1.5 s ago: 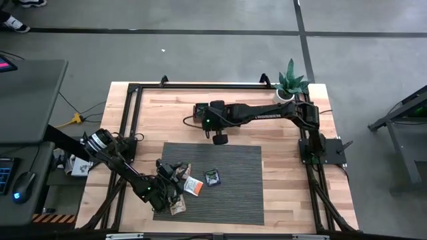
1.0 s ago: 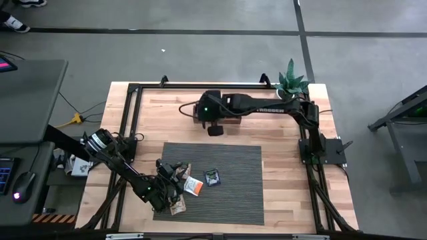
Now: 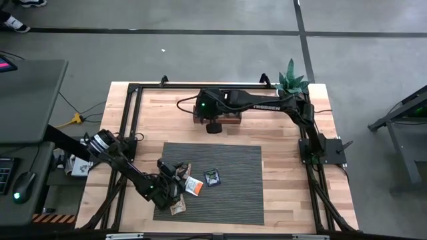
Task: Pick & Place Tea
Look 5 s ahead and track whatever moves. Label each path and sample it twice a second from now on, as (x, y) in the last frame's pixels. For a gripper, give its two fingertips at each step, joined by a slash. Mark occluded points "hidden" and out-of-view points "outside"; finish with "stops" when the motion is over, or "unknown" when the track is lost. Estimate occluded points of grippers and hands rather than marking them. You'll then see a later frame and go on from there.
robot's left gripper: (184, 164)/(188, 168) (184, 164)/(188, 169) (184, 165)/(188, 169) (184, 165)/(188, 169) (184, 165)/(188, 169) (184, 165)/(188, 169) (184, 165)/(188, 169) (184, 165)/(188, 169) (184, 165)/(188, 170) (185, 165)/(189, 170) (203, 161)/(205, 167)
robot's right gripper: (205, 113)/(205, 113) (206, 113)/(206, 113) (204, 109)/(204, 109) (205, 112)/(205, 112) (205, 113)/(205, 112) (204, 111)/(205, 104) (205, 118)/(206, 110) (217, 146)/(217, 141) (226, 164)/(226, 163) (219, 181)/(219, 181) (217, 185)/(217, 185)

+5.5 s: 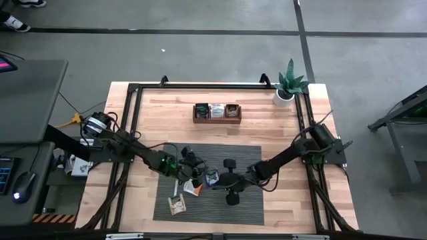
robot's left gripper: (206, 161)/(209, 167) (206, 161)/(209, 167) (206, 162)/(208, 168) (208, 164)/(209, 170) (208, 163)/(210, 167) (206, 166)/(208, 170) (207, 166)/(209, 170) (213, 173)/(215, 177) (212, 175)/(213, 176) stops

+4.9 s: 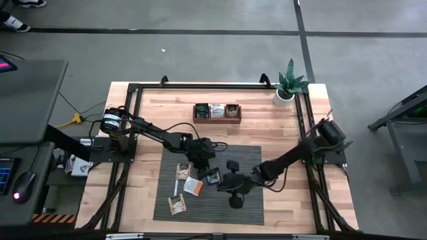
dark green tea packet: (213, 176) (209, 171) (202, 151) hidden hidden hidden (203, 109) stops
robot's left gripper: (212, 175)/(212, 175) (208, 171)/(208, 171) (199, 151)/(199, 151) (202, 120)/(202, 120) (201, 111)/(201, 111) (201, 110)/(201, 110) (201, 109)/(201, 109) (201, 111)/(201, 111) (201, 107)/(201, 111) (197, 102)/(199, 108) (192, 113)/(192, 120)
robot's right gripper: (217, 187)/(217, 187) (226, 193)/(226, 193) (229, 189)/(229, 188) stops

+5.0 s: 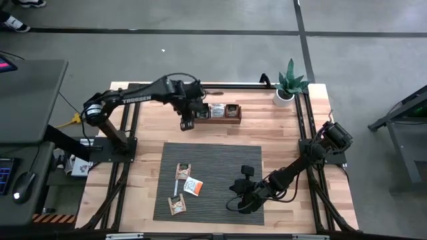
robot's left gripper: (192, 113)/(192, 120) (180, 133)/(181, 139) (176, 153)/(176, 159) (182, 166)/(182, 172) (180, 167)/(181, 173) (176, 165)/(178, 171) (171, 174)/(172, 181) (167, 178)/(169, 185) (168, 182)/(170, 189) stops
robot's right gripper: (230, 189)/(230, 189) (228, 191)/(228, 190) (215, 193)/(215, 192) (201, 194)/(201, 194) (199, 193)/(199, 193) (194, 184)/(194, 184) (182, 204)/(182, 204) (183, 210)/(183, 210) (183, 213)/(183, 213) (181, 213)/(181, 213) (177, 209)/(177, 209)

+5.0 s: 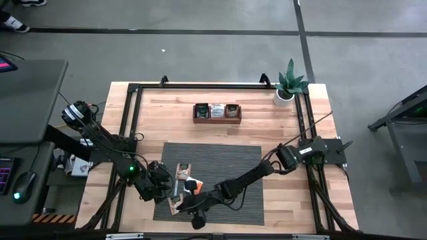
robot's left gripper: (169, 182)/(171, 188) (170, 182)/(171, 188) (169, 182)/(171, 189) (169, 184)/(171, 190) (169, 185)/(171, 191) (169, 192)/(172, 198) (170, 196)/(172, 201) stops

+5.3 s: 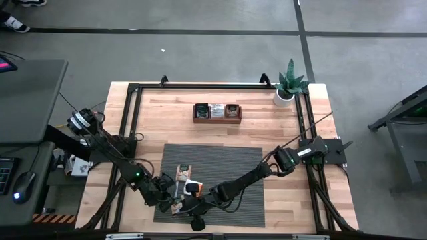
robot's right gripper: (183, 210)/(183, 210) (183, 210)/(183, 210) (182, 210)/(182, 210) (182, 210)/(182, 210) (182, 210)/(182, 210) (182, 209)/(182, 209) (182, 209)/(182, 209) (182, 209)/(182, 209) (181, 210)/(181, 210) (178, 215)/(178, 214) (197, 205)/(197, 204)

